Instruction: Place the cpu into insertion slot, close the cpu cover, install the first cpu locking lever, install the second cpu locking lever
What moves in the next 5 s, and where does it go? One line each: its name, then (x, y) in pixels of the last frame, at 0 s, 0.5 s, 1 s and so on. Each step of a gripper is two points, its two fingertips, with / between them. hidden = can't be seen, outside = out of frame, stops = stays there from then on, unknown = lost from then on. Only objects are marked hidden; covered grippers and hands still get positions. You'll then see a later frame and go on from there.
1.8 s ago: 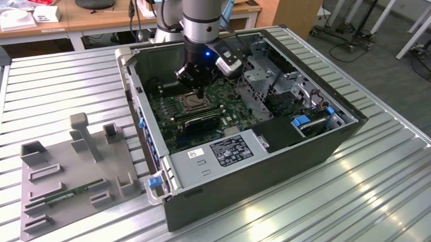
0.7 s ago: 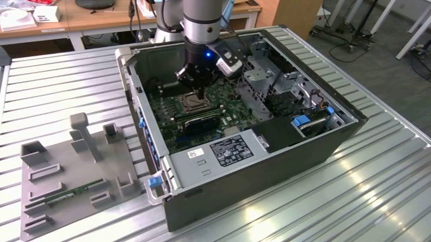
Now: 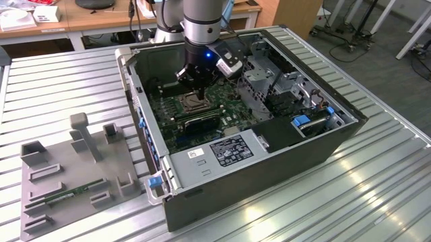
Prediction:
gripper: (201, 100)/(200, 100) (198, 101)/(198, 101) (197, 102)/(197, 102) (195, 103)/(195, 103) (193, 104)/(193, 104) (193, 104)/(193, 104) (192, 104)/(192, 104) (191, 105)/(191, 105) (190, 106)/(190, 106) stops

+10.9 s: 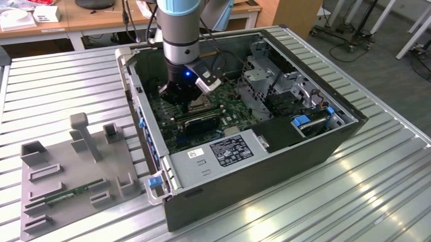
gripper: (186, 113)/(185, 113) (186, 113)/(185, 113) (186, 113)/(185, 113) (186, 113)/(185, 113) (186, 113)/(185, 113) (186, 111)/(185, 111) (186, 110)/(186, 110) (186, 110)/(186, 110) (186, 108)/(186, 108) stops

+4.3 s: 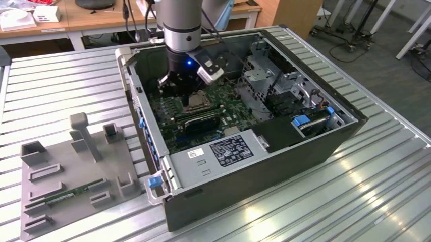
gripper: (186, 106)/(186, 106) (186, 105)/(186, 105) (187, 103)/(186, 103) (187, 100)/(186, 100) (188, 98)/(188, 99) (191, 98)/(191, 98) (192, 99)/(191, 99) (192, 101)/(192, 101) (192, 103)/(192, 103) stops

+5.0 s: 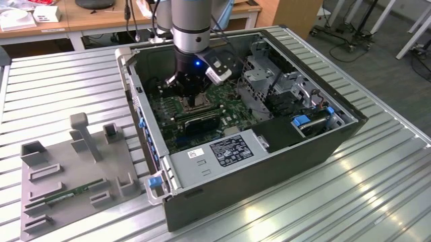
gripper: (192, 107)/(192, 107) (192, 109)/(192, 109) (191, 111)/(191, 111) stops

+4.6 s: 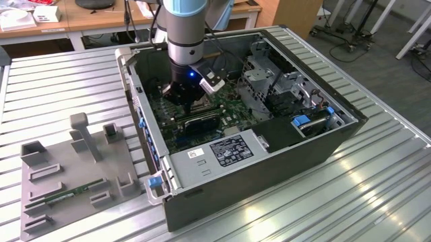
gripper: (188, 113)/(188, 114) (188, 113)/(188, 113) (188, 112)/(187, 112) (187, 111)/(187, 111) (187, 110)/(187, 111) (187, 109)/(187, 109) (187, 105)/(187, 105) (187, 101)/(187, 101) (187, 99)/(187, 99) (191, 98)/(191, 98) (193, 99)/(192, 99)

